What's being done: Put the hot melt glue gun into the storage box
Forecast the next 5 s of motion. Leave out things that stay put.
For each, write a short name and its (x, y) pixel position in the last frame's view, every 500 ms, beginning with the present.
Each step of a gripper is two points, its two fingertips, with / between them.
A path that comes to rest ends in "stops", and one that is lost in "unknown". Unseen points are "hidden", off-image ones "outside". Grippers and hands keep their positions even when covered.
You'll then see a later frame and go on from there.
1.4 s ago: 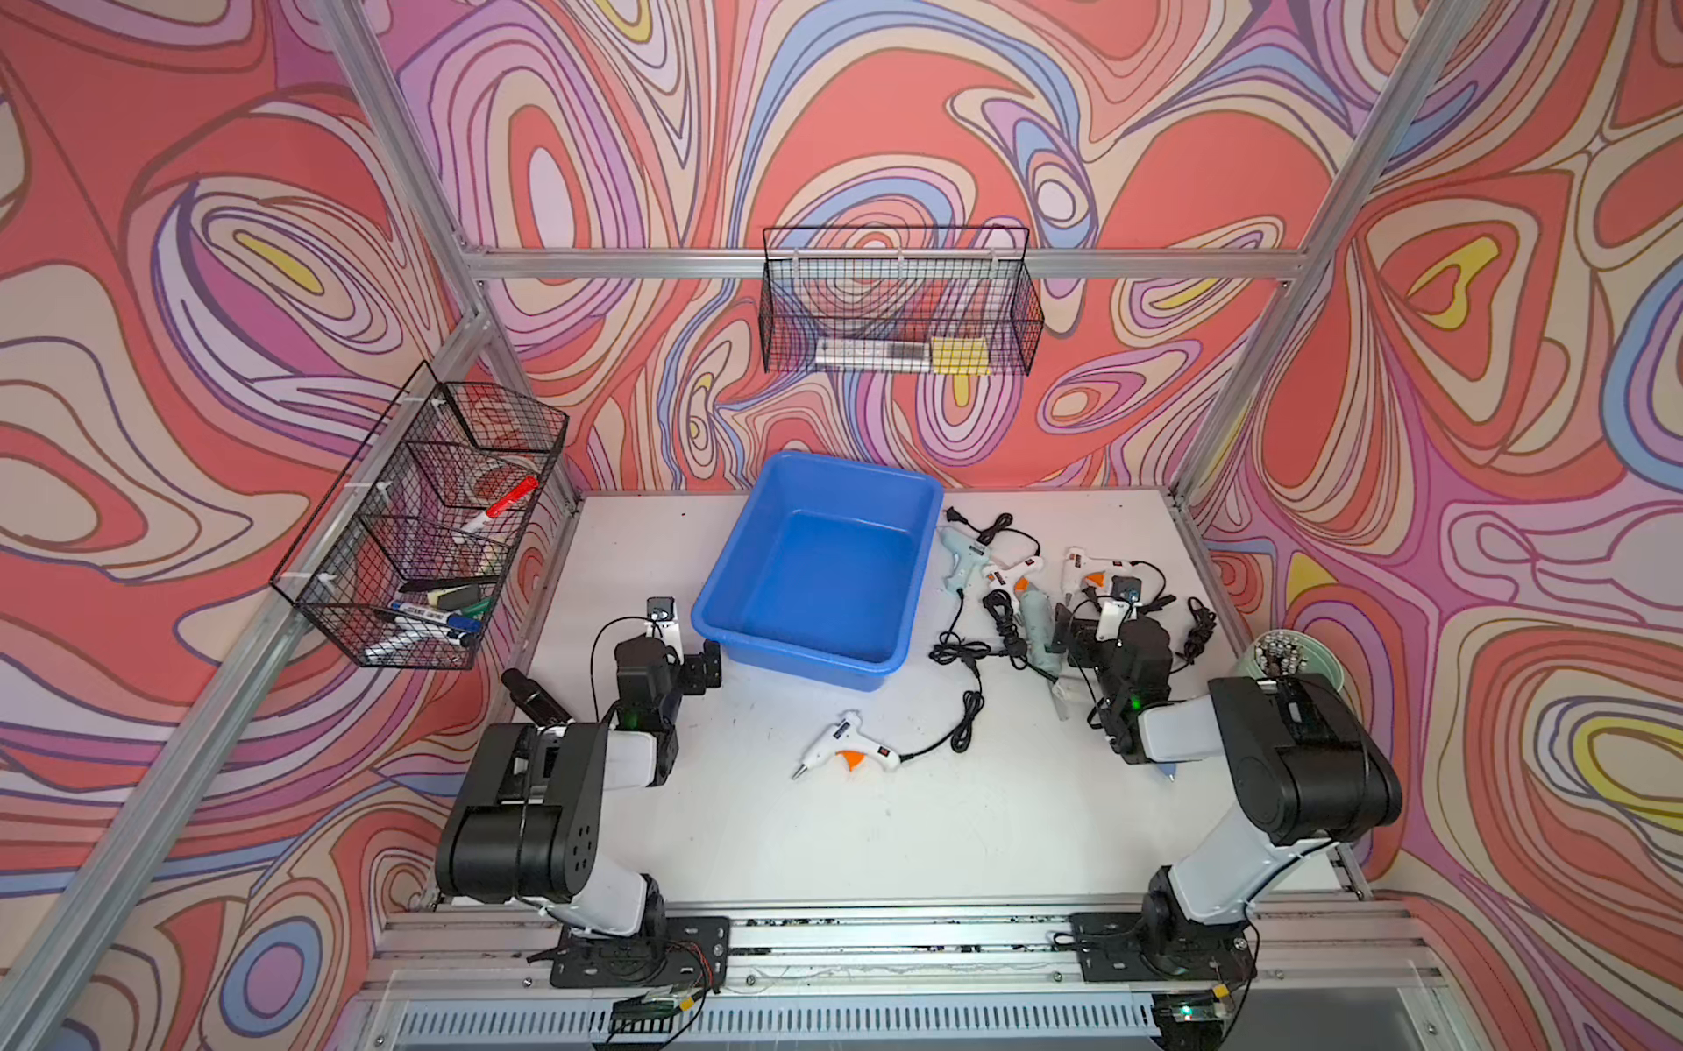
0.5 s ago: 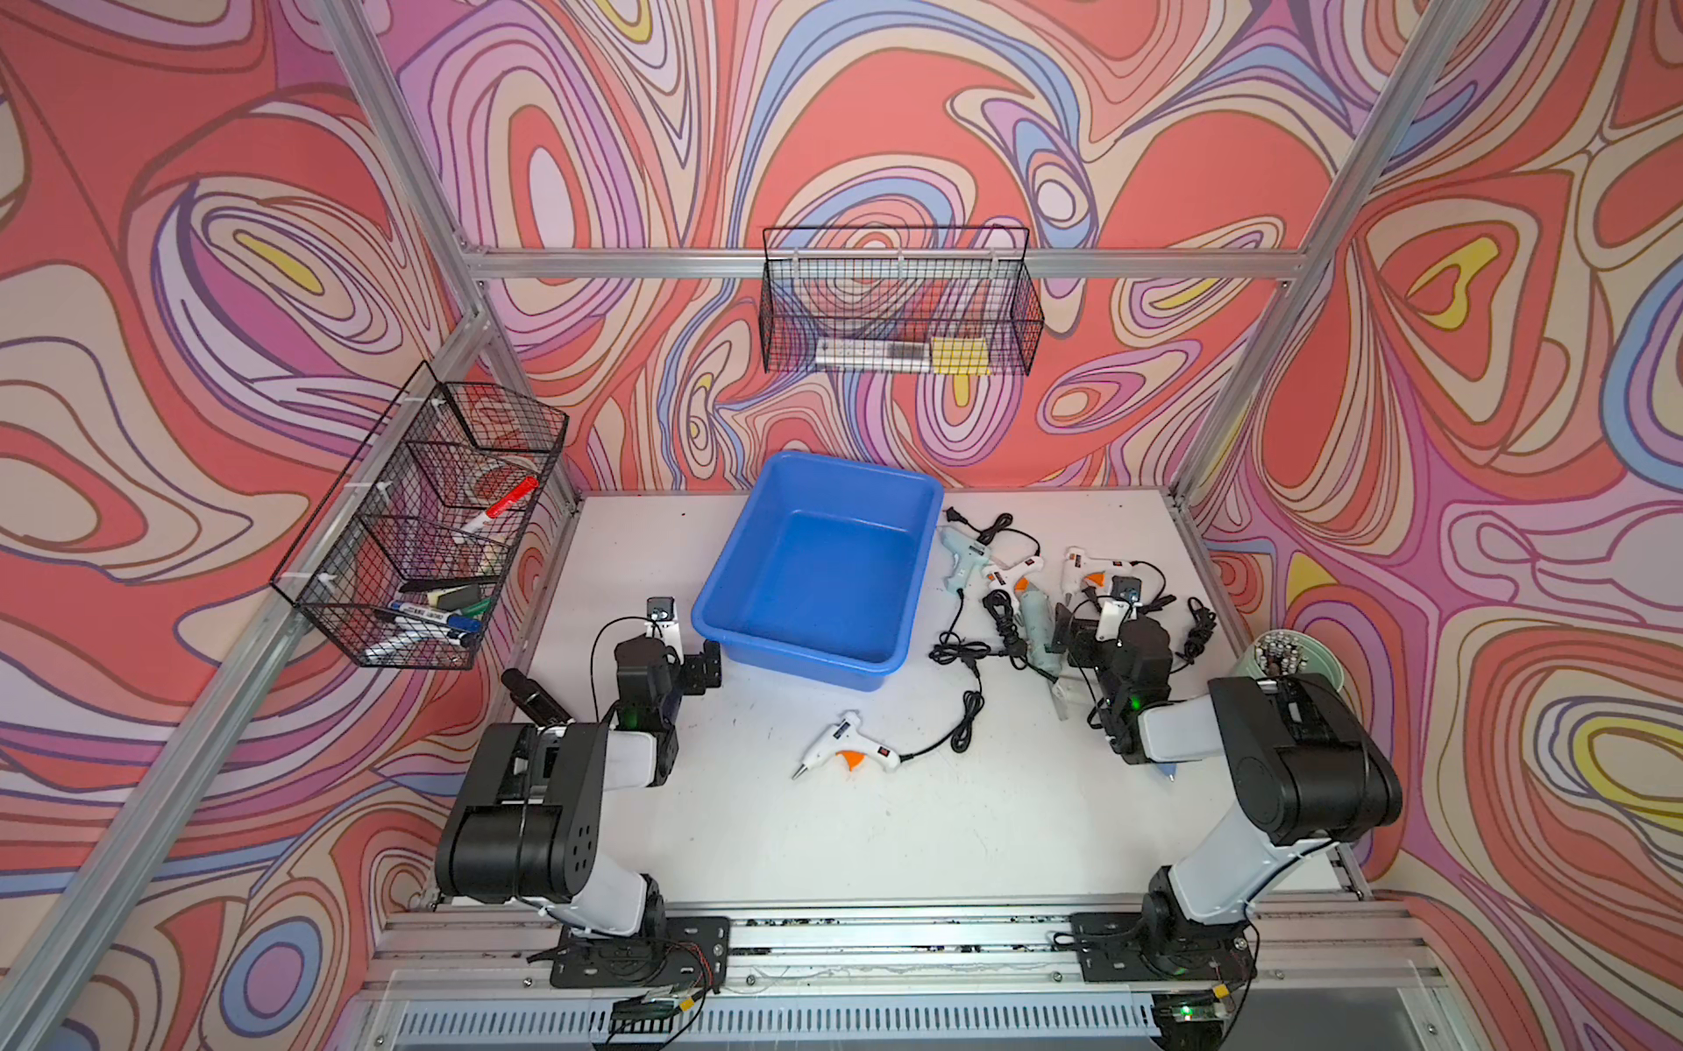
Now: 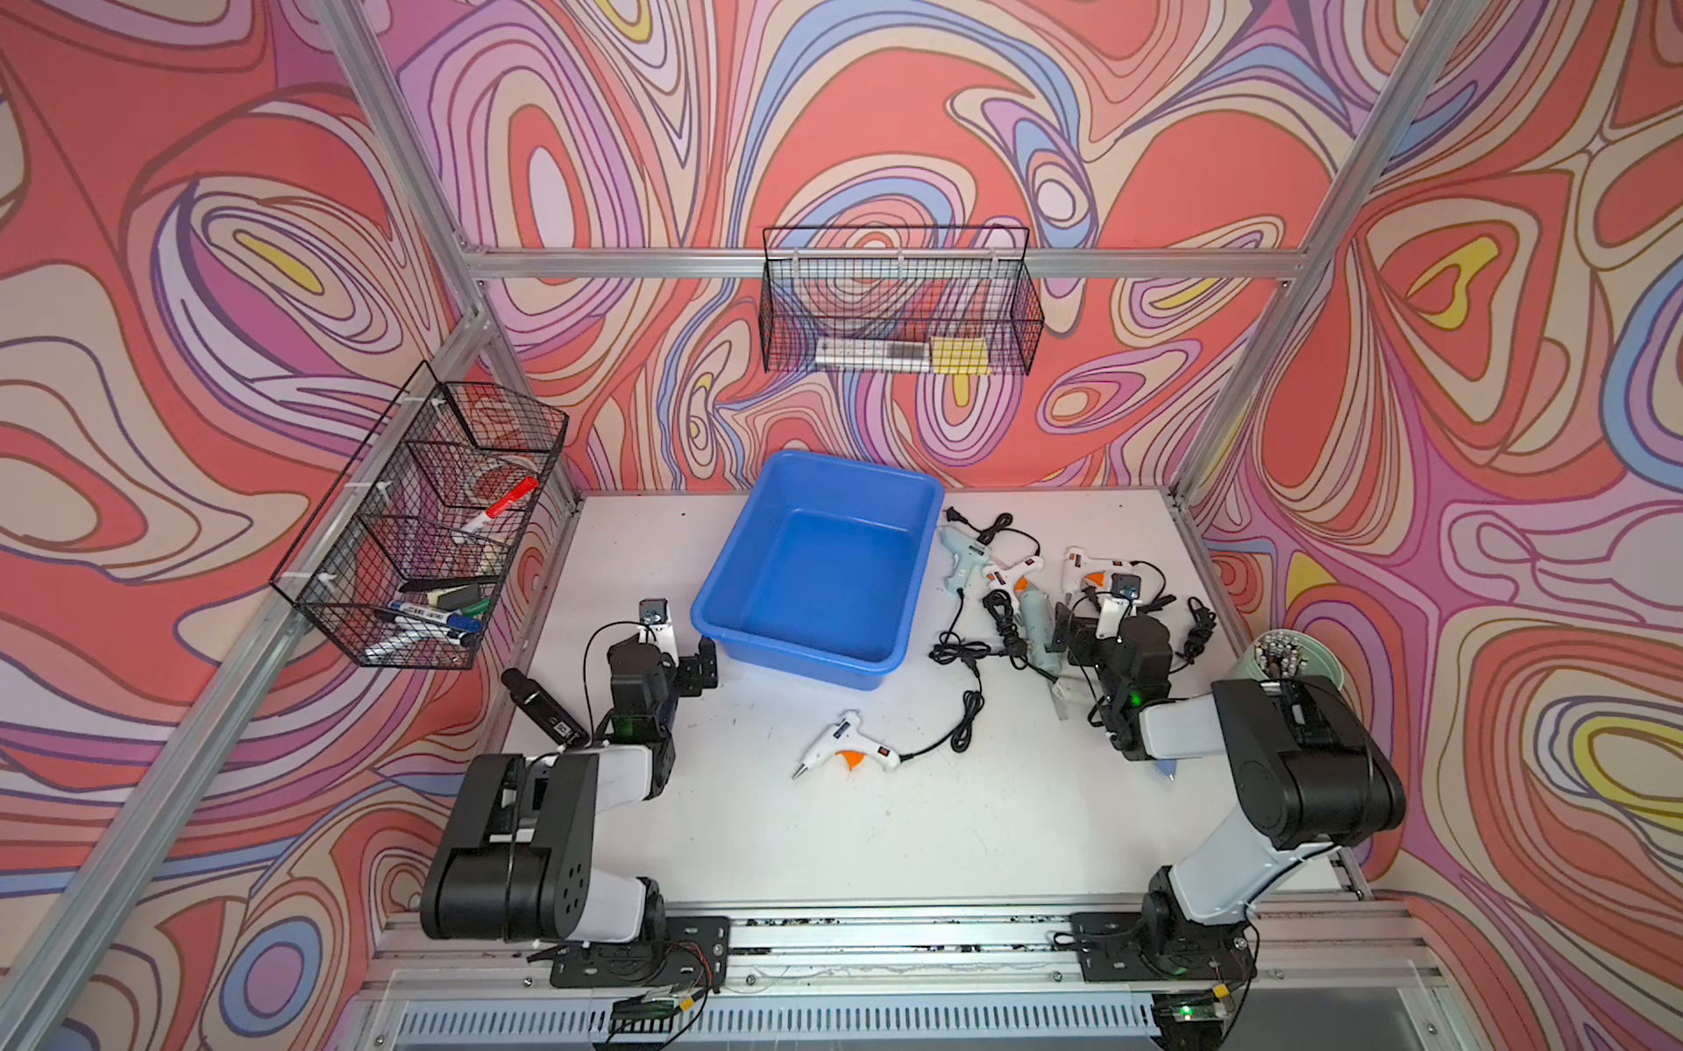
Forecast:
large white glue gun with blue nozzle: (1107, 709) (1107, 709) (1107, 709) (1107, 709) (1107, 709) (1108, 709) (1111, 707) (1106, 696) (1100, 685) (1068, 665) (1028, 643)
robot's left gripper: (642, 637)/(707, 635) (621, 625)/(691, 619) (590, 639)/(663, 621) (633, 653)/(696, 632) (658, 669)/(718, 650) (663, 674)/(723, 654) (665, 666)/(725, 647) (663, 664)/(724, 646) (662, 660)/(723, 643) (711, 633)/(770, 619) (869, 650)/(923, 660)
robot's right gripper: (1060, 607)/(1122, 611) (1072, 595)/(1135, 601) (1097, 569)/(1163, 589) (1101, 661)/(1159, 696) (1107, 690)/(1162, 734) (1103, 679)/(1143, 733) (1092, 678)/(1131, 731) (1099, 682)/(1124, 713) (1080, 677)/(1108, 699) (1075, 636)/(1102, 651) (1035, 578)/(1037, 579)

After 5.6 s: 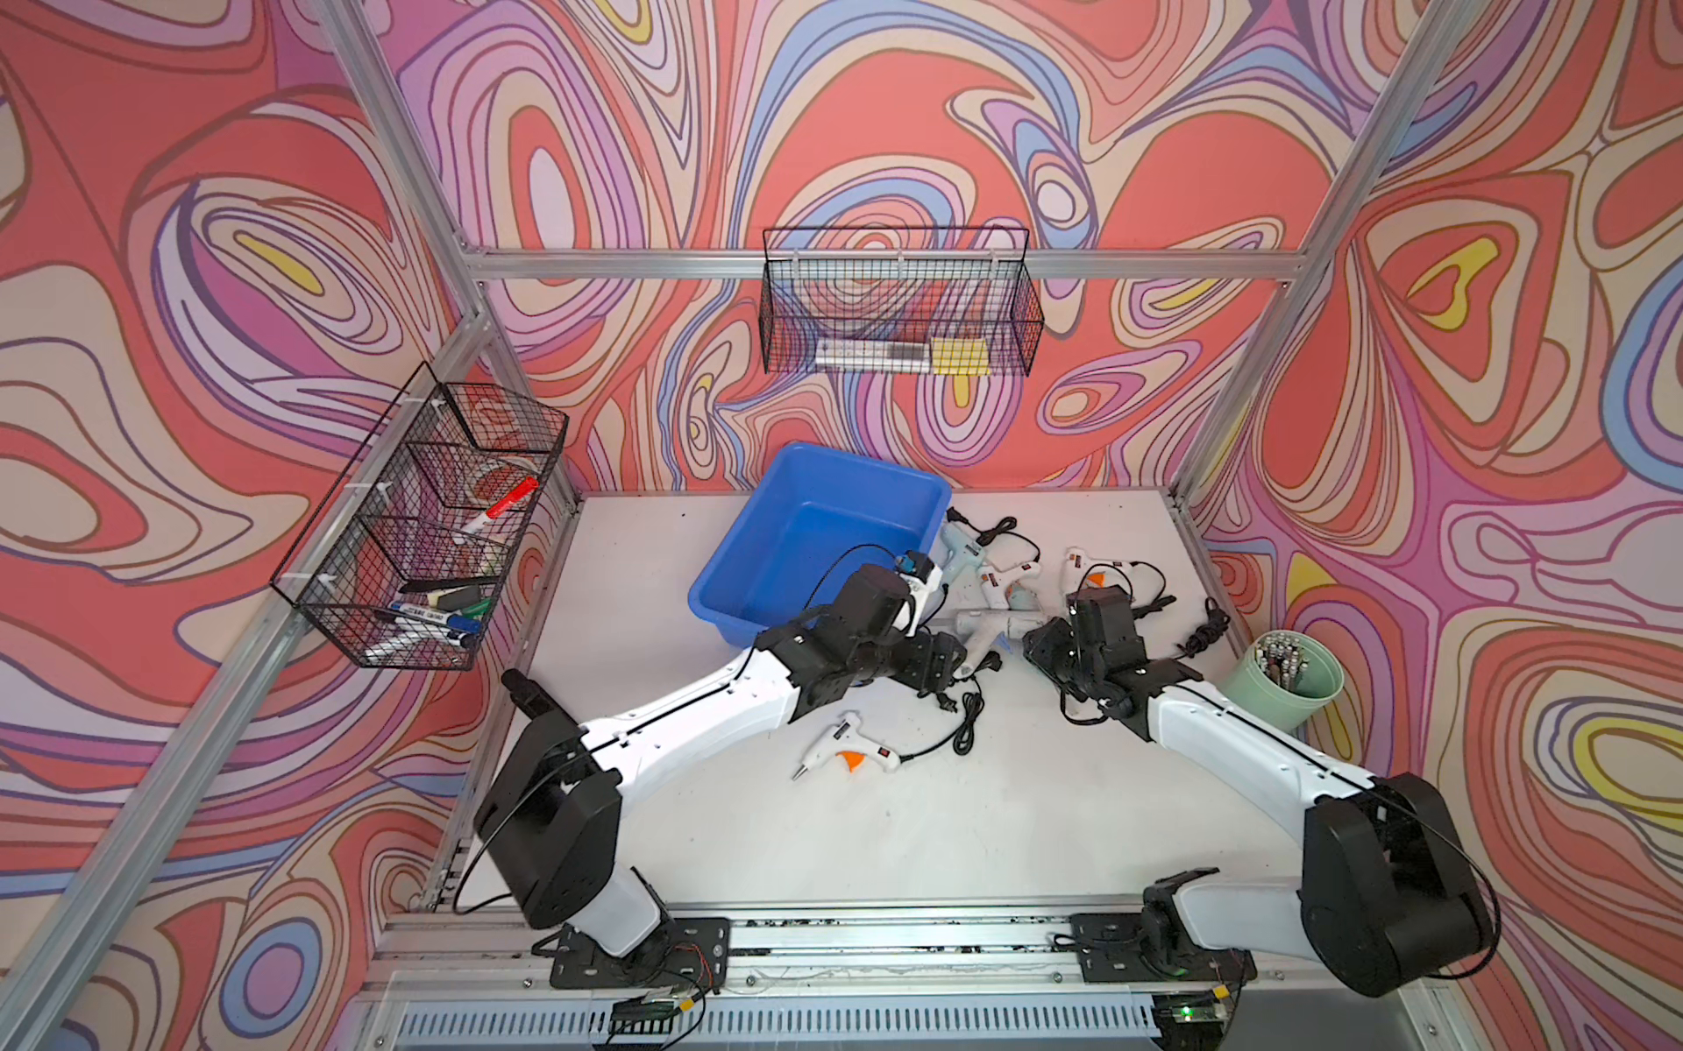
large white glue gun with blue nozzle: (997, 628) (1012, 633) (1018, 633) (1022, 616) (1021, 539) (1002, 402) (928, 365) (881, 457) (861, 495) (859, 512) (857, 536)
robot's left gripper: (919, 638)/(966, 656) (955, 649)/(989, 673) (951, 653)/(989, 678) (949, 663)/(969, 675) (971, 564)/(996, 578) (919, 460)/(946, 475) (850, 427)/(877, 442) (811, 497)/(834, 511) (788, 527)/(810, 538) (800, 550)/(820, 560) (806, 561)/(824, 571)
robot's right gripper: (1028, 637)/(1045, 652) (1083, 630)/(1108, 656) (1099, 644)/(1126, 672) (1106, 642)/(1134, 670) (1119, 633)/(1152, 665) (1130, 634)/(1170, 666) (1132, 635)/(1173, 668) (1136, 634)/(1176, 667) (1132, 636)/(1172, 669) (1112, 662)/(1158, 695) (1057, 663)/(1103, 681)

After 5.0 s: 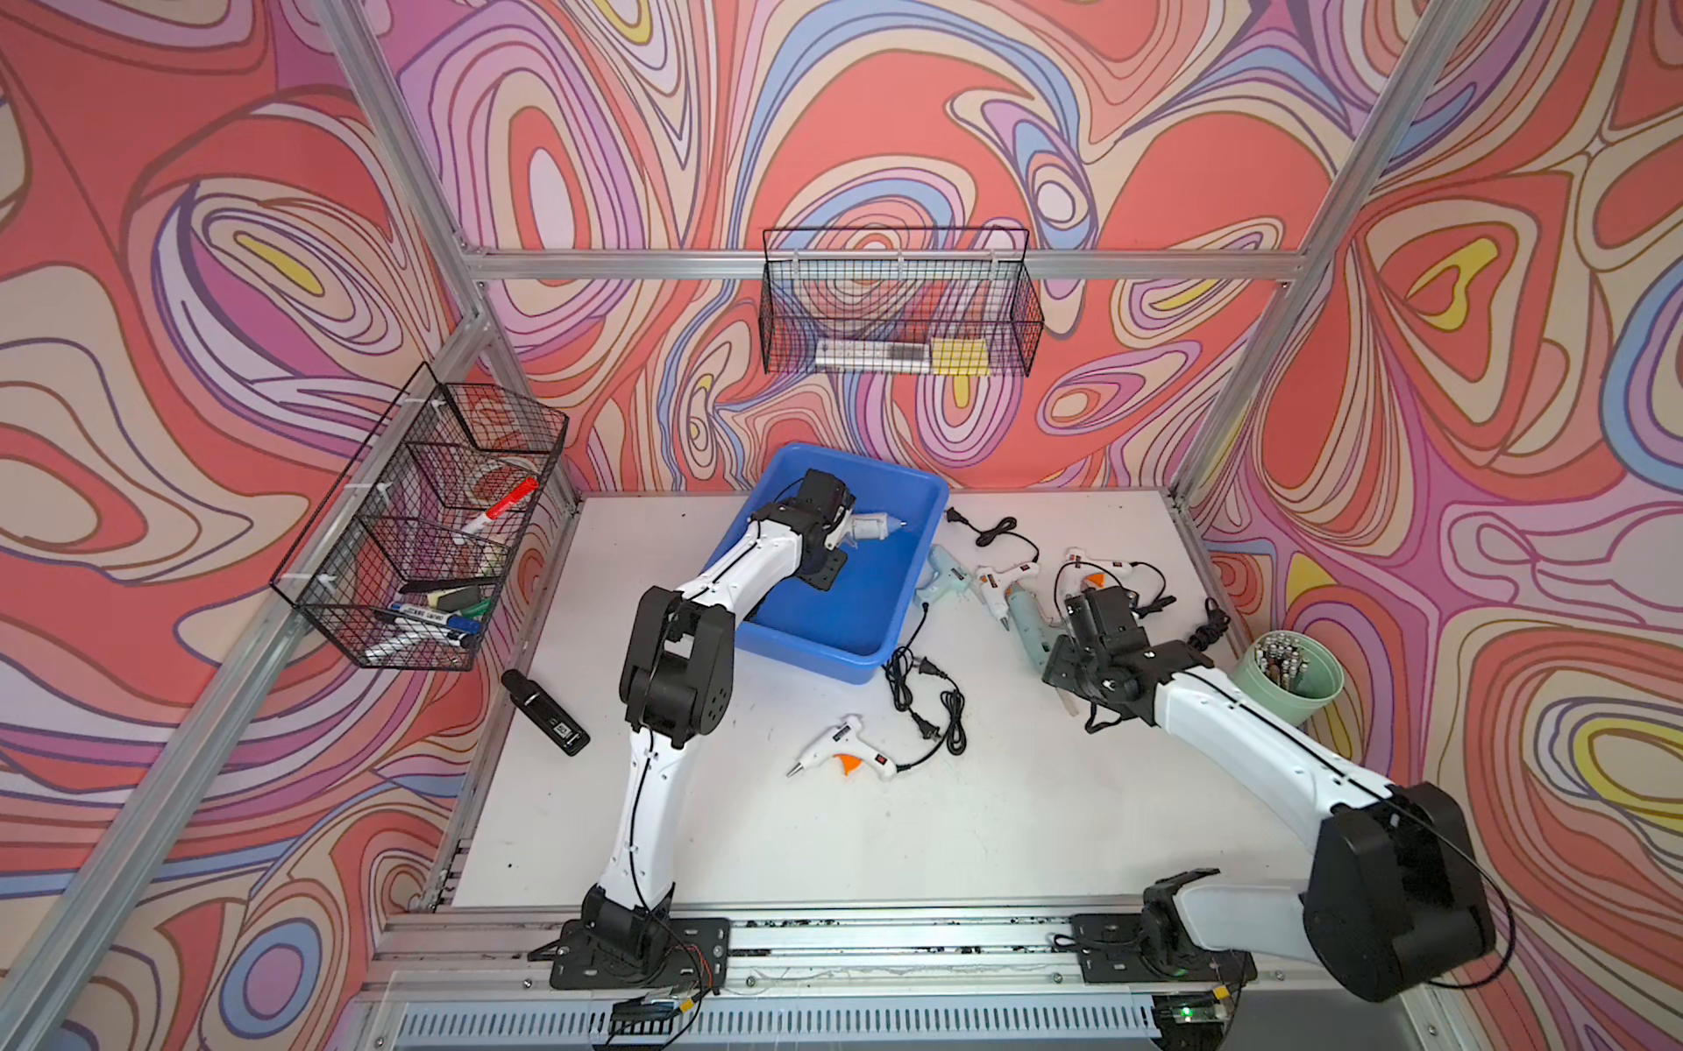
small white glue gun with orange trigger: (841, 749) (841, 749) (841, 749) (841, 749) (839, 751) (847, 738) (863, 578) (802, 470) (778, 465) (778, 502) (773, 551)
robot's left gripper: (806, 561)/(824, 571) (795, 559)/(833, 580) (757, 531)/(819, 549) (720, 578)/(790, 580) (692, 583)/(766, 577) (677, 583)/(753, 573) (665, 585)/(742, 572) (649, 597)/(726, 579) (633, 596)/(712, 575) stops
robot's right gripper: (1057, 663)/(1103, 681) (994, 669)/(1031, 678) (902, 728)/(935, 718) (861, 780)/(888, 755) (871, 776)/(884, 761) (883, 755)/(893, 743) (903, 614)/(918, 605) (841, 504)/(858, 495) (809, 495)/(824, 488) (806, 536)/(820, 530) (801, 586)/(814, 580)

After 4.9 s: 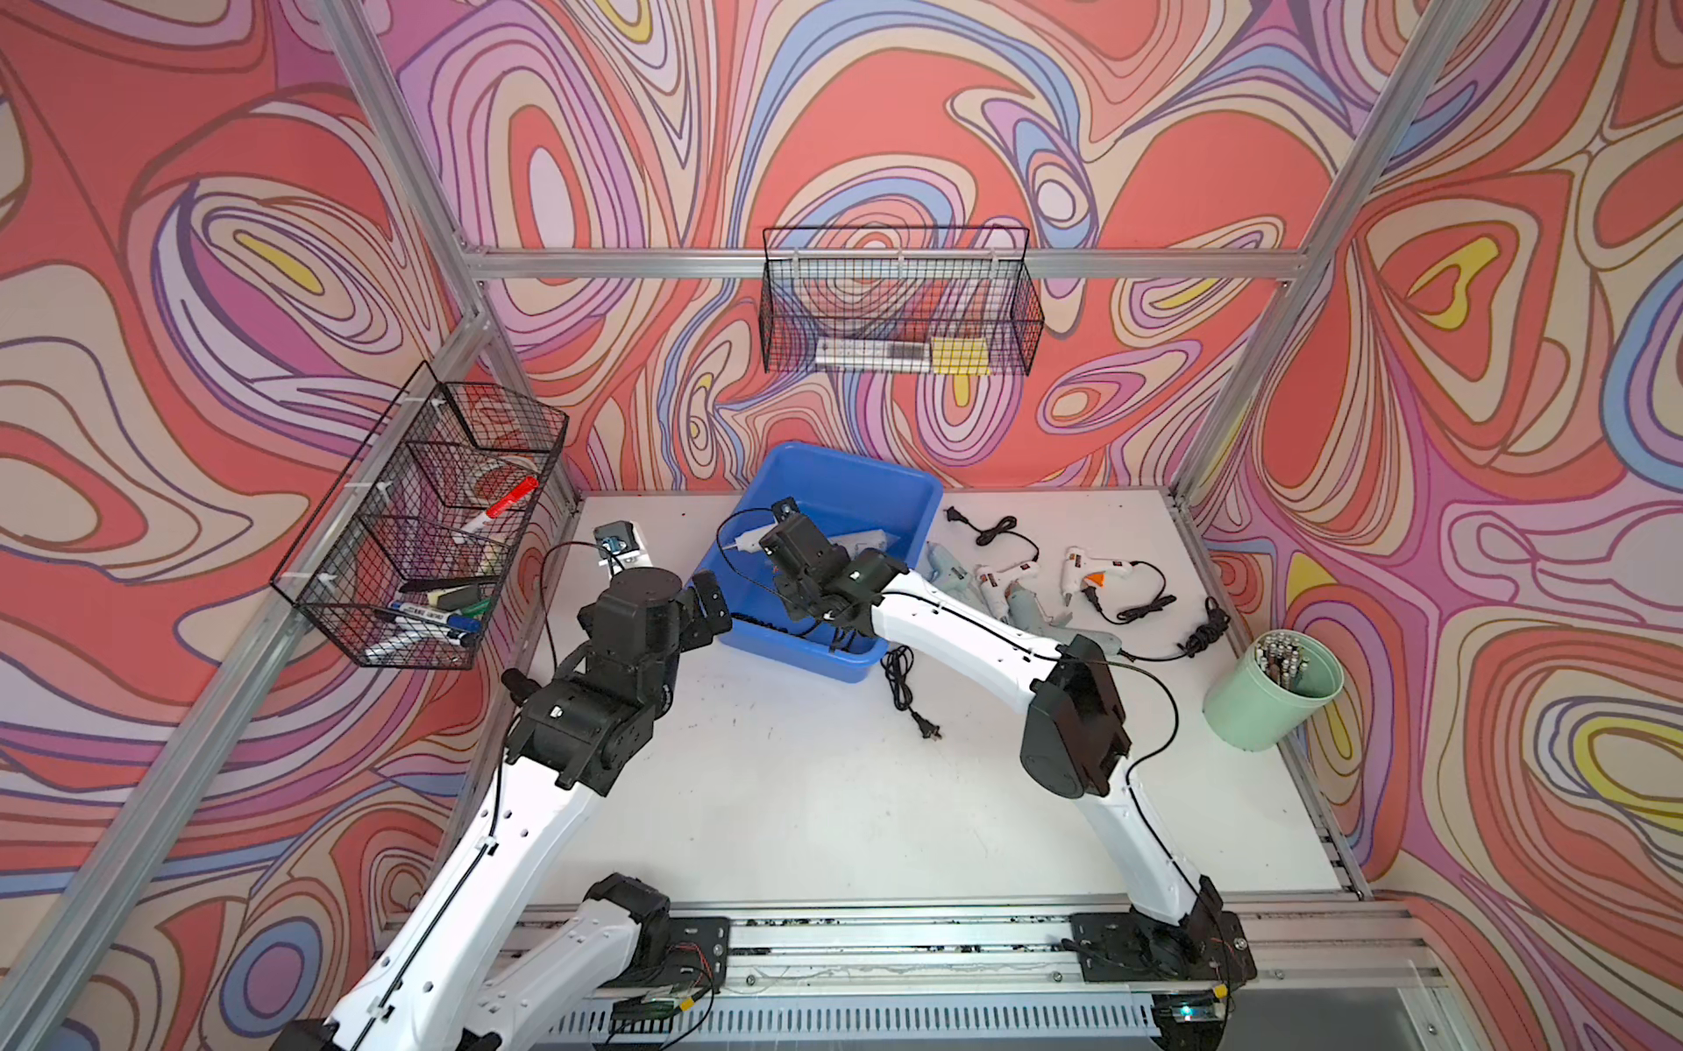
small white glue gun with orange trigger: (770, 544) (781, 578) (781, 578) (794, 586) stops
robot's left gripper: (627, 596)/(706, 573) (622, 604)/(701, 579) (625, 605)/(704, 580) (626, 605)/(705, 581) (627, 605)/(706, 581) (631, 603)/(709, 579) (658, 601)/(732, 581) (680, 601)/(753, 585) stops
robot's right gripper: (801, 575)/(814, 569) (805, 608)/(817, 602) (798, 610)/(810, 604) (819, 611)/(830, 605) (807, 612)/(835, 598) (802, 550)/(841, 533) (898, 545)/(942, 533) (988, 601)/(1024, 607) (951, 604)/(985, 621) (928, 577)/(963, 599) (936, 583)/(966, 602)

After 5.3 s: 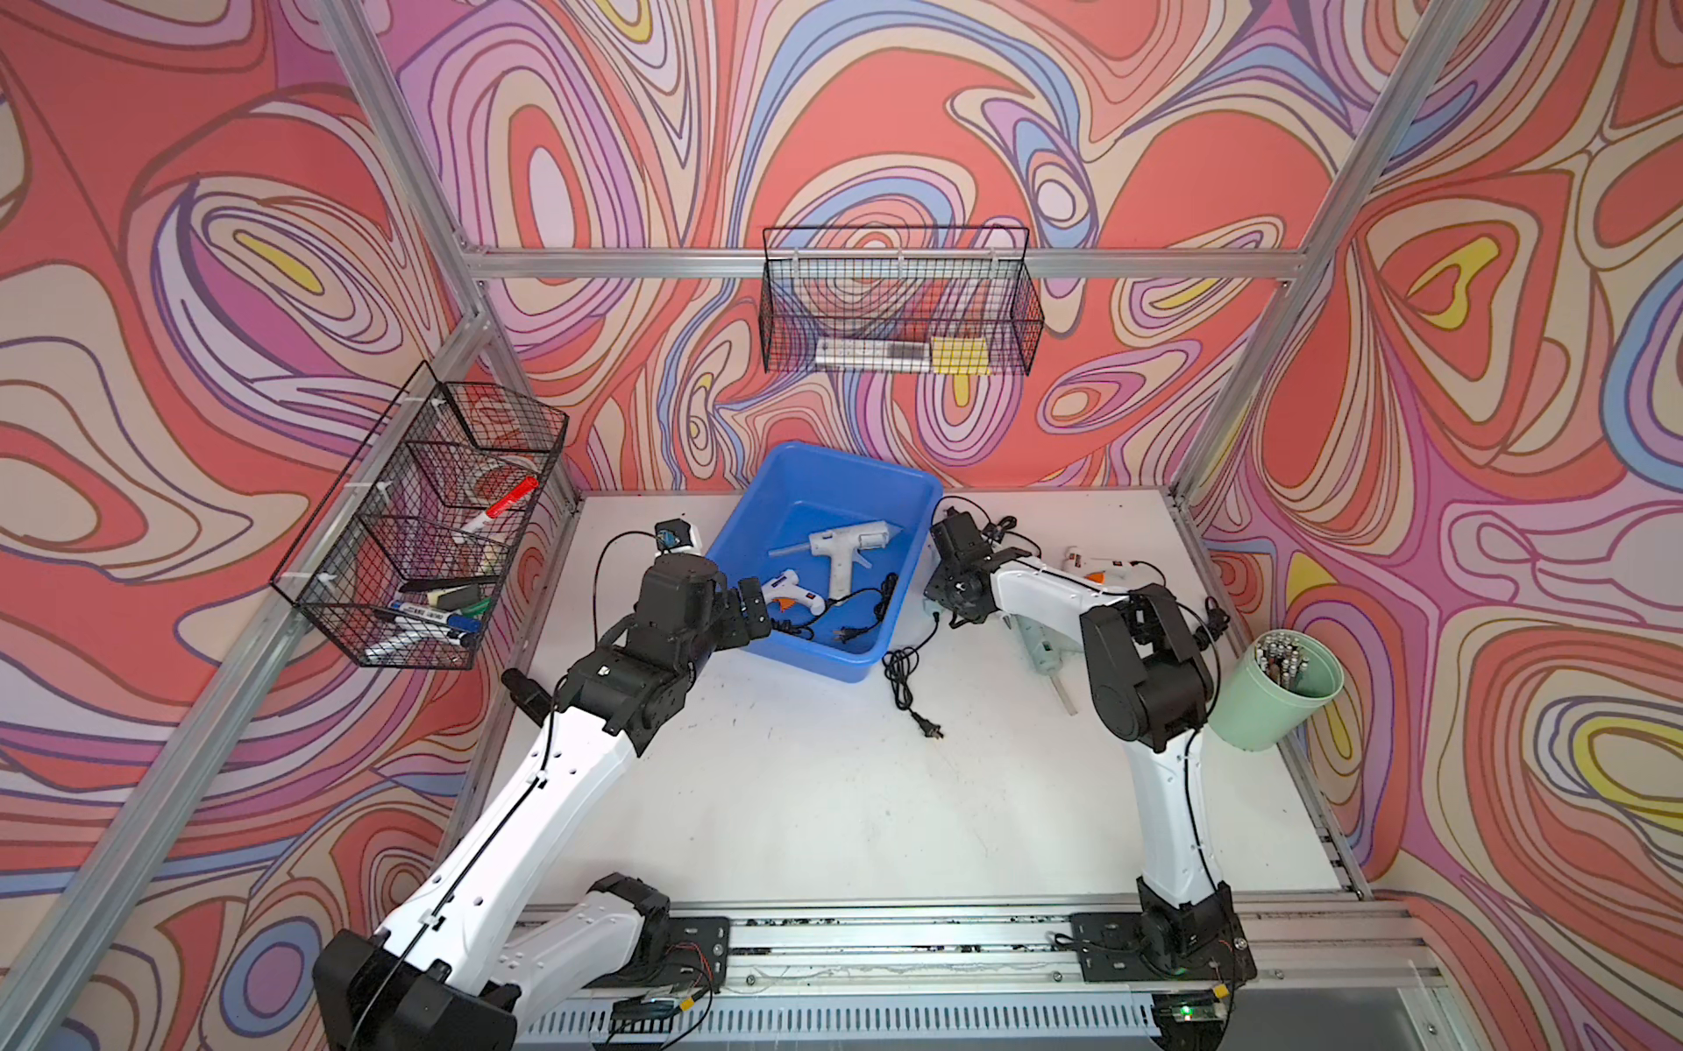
small mint glue gun: (949, 583) (957, 591) (967, 594) (982, 581) (945, 502) (879, 425) (829, 413) (800, 471) (803, 539) (801, 572) (801, 575)
robot's left gripper: (685, 602)/(757, 587) (685, 602)/(757, 587) (685, 602)/(757, 587) (684, 602)/(757, 587) (700, 597)/(771, 587) (753, 592)/(817, 598) (730, 587)/(797, 592) (709, 586)/(780, 588) stops
robot's right gripper: (940, 588)/(966, 603) (948, 601)/(979, 614) (970, 620)/(976, 622) (986, 604)/(1000, 608) (952, 535)/(969, 536) (883, 453)/(898, 450) (836, 427)/(850, 422) (809, 511)/(822, 506) (821, 560)/(834, 555) (818, 591)/(830, 586) (811, 598)/(841, 585)

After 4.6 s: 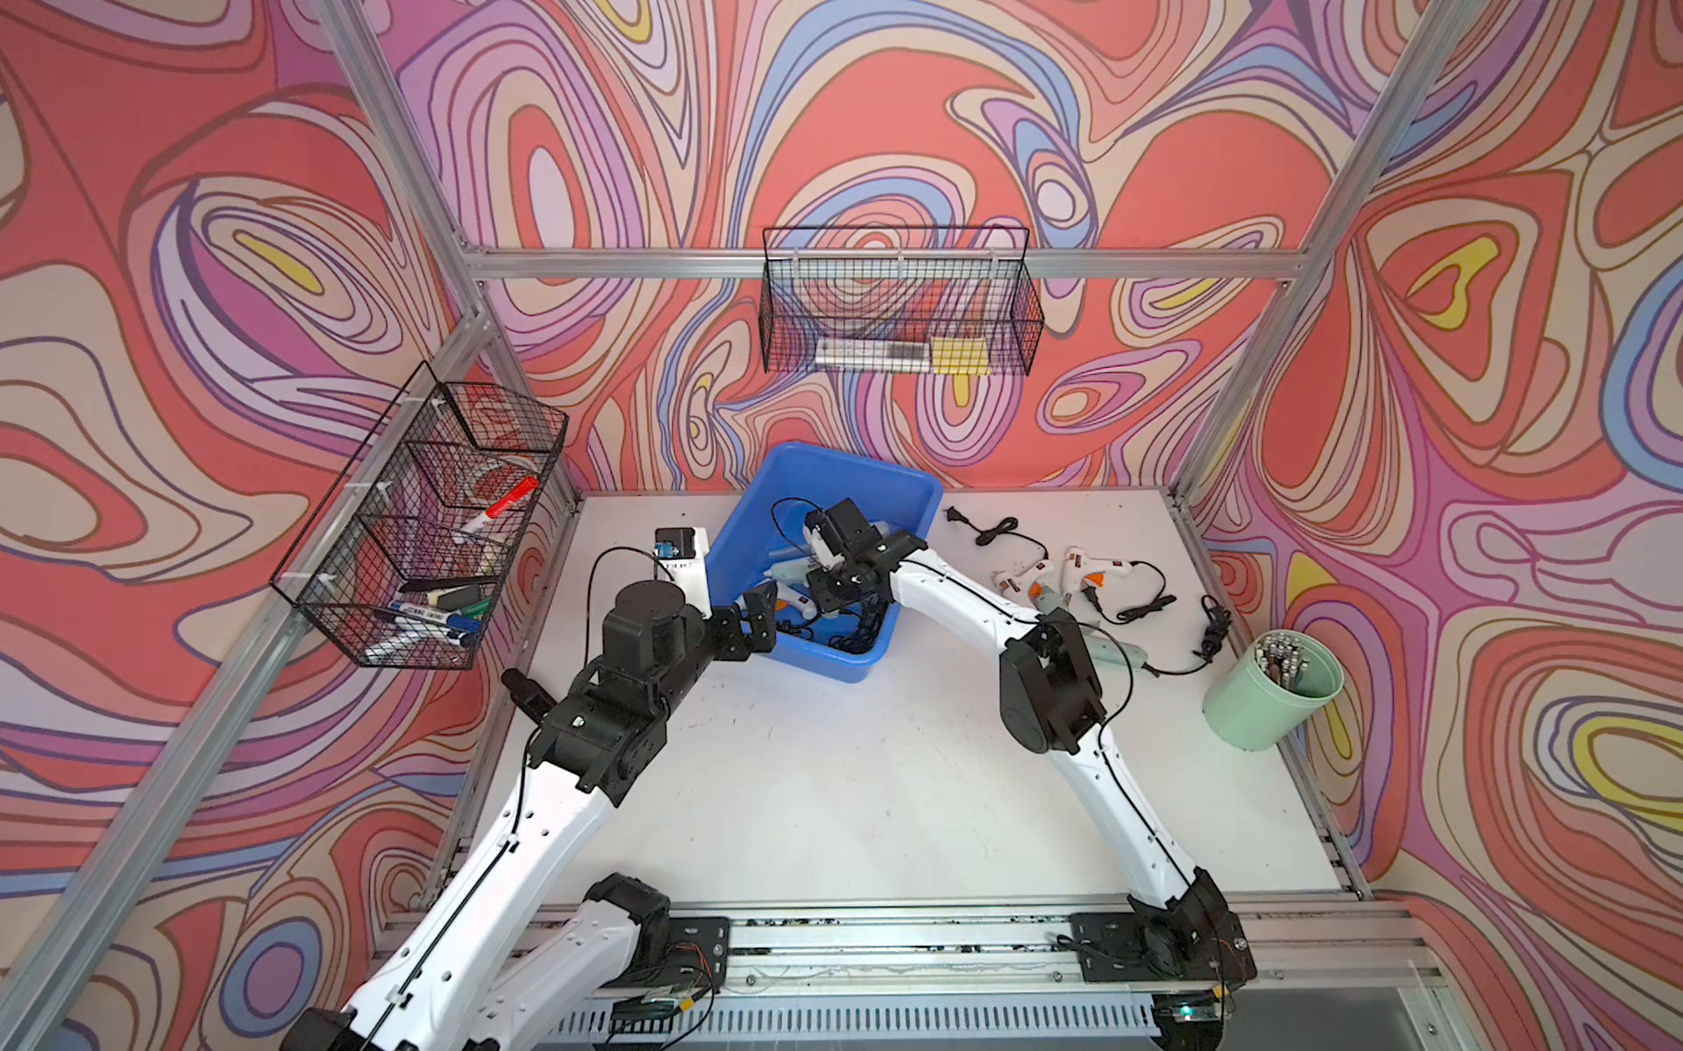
robot's right gripper: (817, 593)/(830, 588) (808, 589)/(841, 575) (839, 498)/(890, 477) (1034, 534)/(1093, 532) (1095, 577)/(1141, 586) (1082, 554)/(1121, 568) (1071, 556)/(1115, 579) (1065, 574)/(1110, 593) (1042, 552)/(1081, 569) (1045, 523)/(1087, 536) (1057, 538)/(1101, 548)

